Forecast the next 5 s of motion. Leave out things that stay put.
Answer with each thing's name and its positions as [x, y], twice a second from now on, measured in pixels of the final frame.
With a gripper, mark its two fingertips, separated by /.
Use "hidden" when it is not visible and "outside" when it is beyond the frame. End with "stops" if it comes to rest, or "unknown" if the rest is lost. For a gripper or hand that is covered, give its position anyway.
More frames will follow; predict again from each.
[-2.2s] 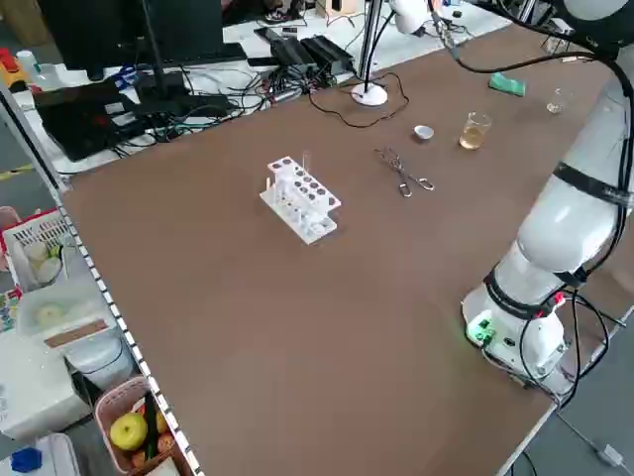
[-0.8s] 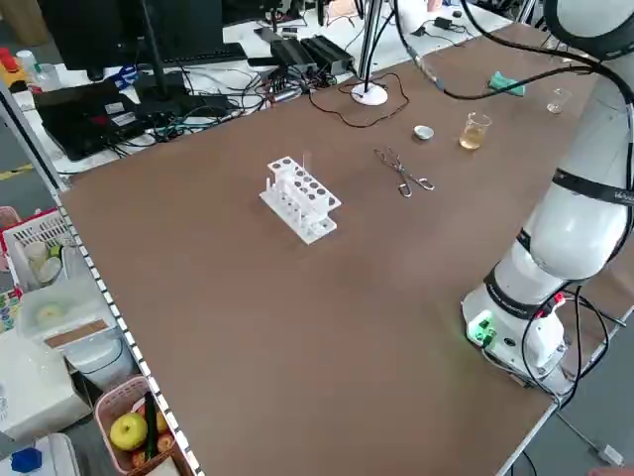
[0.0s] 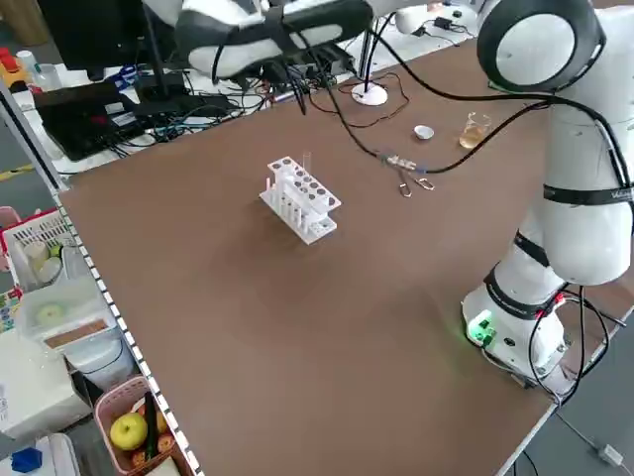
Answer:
left gripper: [277, 45]/[303, 60] [283, 86]/[307, 103] [289, 127]/[311, 145] [292, 136]/[313, 154] [294, 145]/[315, 163] [296, 154]/[317, 172] [296, 154]/[317, 172] [298, 156]/[315, 170] [301, 158]/[312, 167] [303, 158]/[310, 164] [305, 147]/[311, 153]
right gripper: outside outside [547, 40]/[565, 47] [549, 52]/[567, 60] [551, 64]/[570, 74] [553, 76]/[573, 87] [553, 86]/[574, 96] [552, 90]/[573, 101] [551, 93]/[572, 104] [550, 95]/[570, 106] [551, 96]/[566, 106]

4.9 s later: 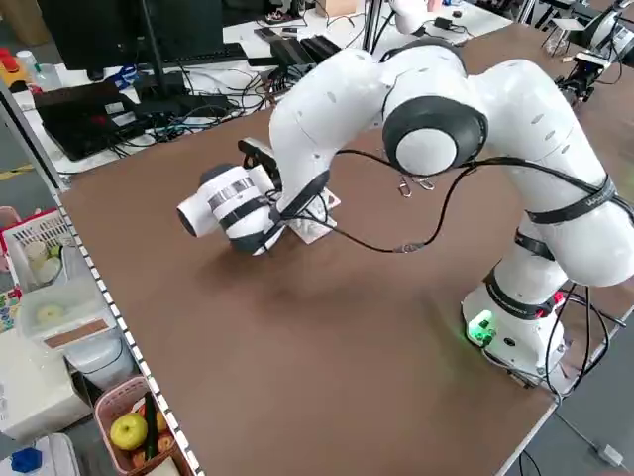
left gripper: [304, 150]/[311, 156] [306, 138]/[313, 144] [307, 133]/[314, 139] [306, 128]/[313, 134] [305, 117]/[312, 123] [321, 94]/[328, 100] [346, 70]/[353, 76] [389, 56]/[396, 61] [412, 60]/[419, 66] [430, 68]/[437, 74] [445, 77]/[452, 83]
right gripper: [551, 96]/[567, 106] [551, 97]/[565, 106] [551, 97]/[565, 106] [550, 96]/[564, 105] [549, 94]/[563, 103] [547, 91]/[561, 101] [544, 89]/[557, 99] [538, 90]/[551, 100] [532, 91]/[545, 102] [527, 93]/[538, 104] [521, 95]/[532, 106]

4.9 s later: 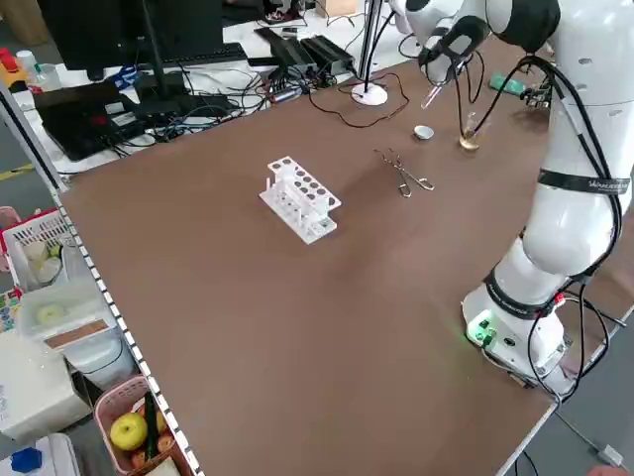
clear glass test tube: [436, 90] [443, 99] [450, 107] [457, 115] [460, 116] [463, 117] [464, 117] [465, 117] [467, 114] [468, 109] [469, 106]
small clear glass beaker: [530, 97] [525, 100] [520, 103] [515, 106] stops
left gripper: [444, 75]/[451, 81] [451, 85]/[458, 91] [458, 95]/[465, 100] [466, 104]/[473, 110] [468, 107]/[474, 113] [470, 109]/[476, 115] [470, 110]/[476, 116] [470, 110]/[476, 116] [470, 108]/[476, 114] [470, 105]/[475, 112] [470, 103]/[474, 110]
right gripper: [522, 94]/[533, 105] [517, 97]/[528, 108] [512, 100]/[523, 112] [507, 103]/[518, 115] [504, 104]/[515, 115] stops

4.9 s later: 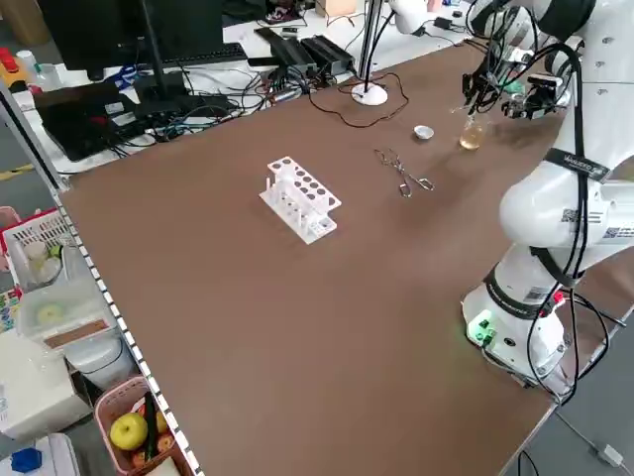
clear glass test tube: [469, 106] [470, 105] [471, 103] [460, 98] [435, 92] [390, 85] [345, 88] [311, 101] hidden hidden hidden
left gripper: [470, 103]/[474, 110] [470, 102]/[474, 110] [471, 100]/[474, 109] [461, 95]/[464, 104] [436, 89]/[440, 98] [391, 81]/[395, 89] [346, 80]/[352, 87] [312, 88]/[319, 94] [313, 90]/[320, 96] [312, 102]/[319, 107] [311, 116]/[318, 122]
right gripper: [502, 105]/[513, 116] [502, 105]/[513, 116] [502, 105]/[513, 116] [502, 105]/[513, 116] [500, 106]/[511, 116] [498, 107]/[508, 117] [496, 107]/[506, 118] [494, 106]/[504, 118] [493, 104]/[502, 117] stops

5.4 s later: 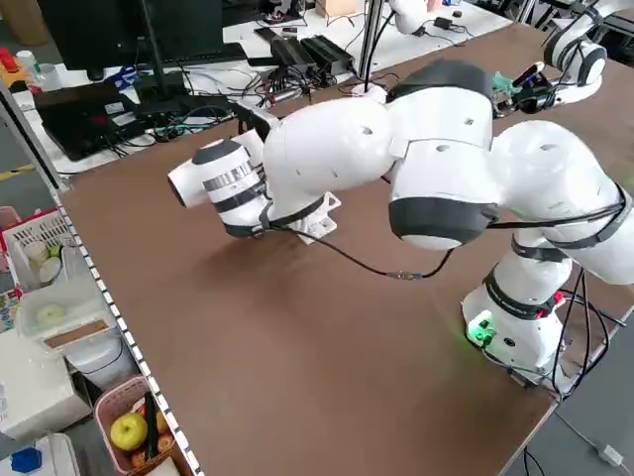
left gripper: [310, 127]/[317, 133] [309, 133]/[316, 139] [308, 139]/[315, 145] [307, 144]/[314, 150] [307, 149]/[314, 156] [306, 154]/[313, 161] [306, 156]/[314, 163] [306, 159]/[315, 166] [302, 151]/[314, 160] [296, 135]/[312, 148] [290, 120]/[310, 137]

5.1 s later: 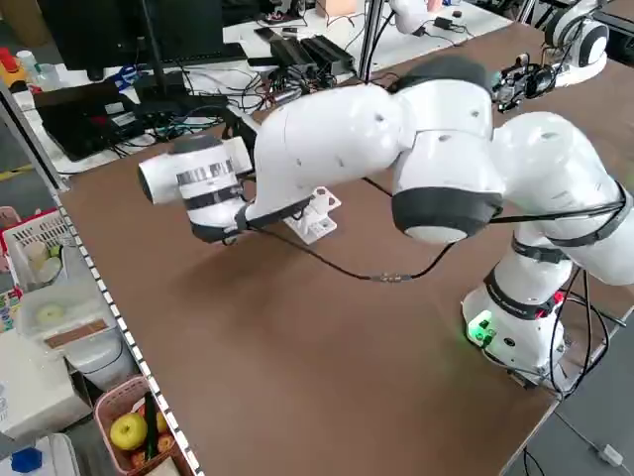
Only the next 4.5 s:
small clear glass beaker: [499, 97] hidden hidden hidden [498, 96] [497, 95] [495, 93] [494, 89] [493, 85] [492, 82]
left gripper: [288, 117]/[310, 135] [288, 52]/[312, 70] [293, 27]/[321, 43] [301, 30]/[334, 43] [310, 33]/[347, 43] [318, 32]/[359, 40] [327, 30]/[369, 37] [334, 28]/[376, 33] [339, 26]/[380, 30] [342, 25]/[382, 28]
right gripper: [495, 91]/[501, 109] [495, 91]/[502, 108] [494, 90]/[502, 108] [493, 90]/[503, 109] [493, 90]/[503, 109] [492, 89]/[502, 108] [490, 87]/[500, 106] [489, 84]/[497, 103] [488, 80]/[496, 99] [487, 78]/[494, 96]

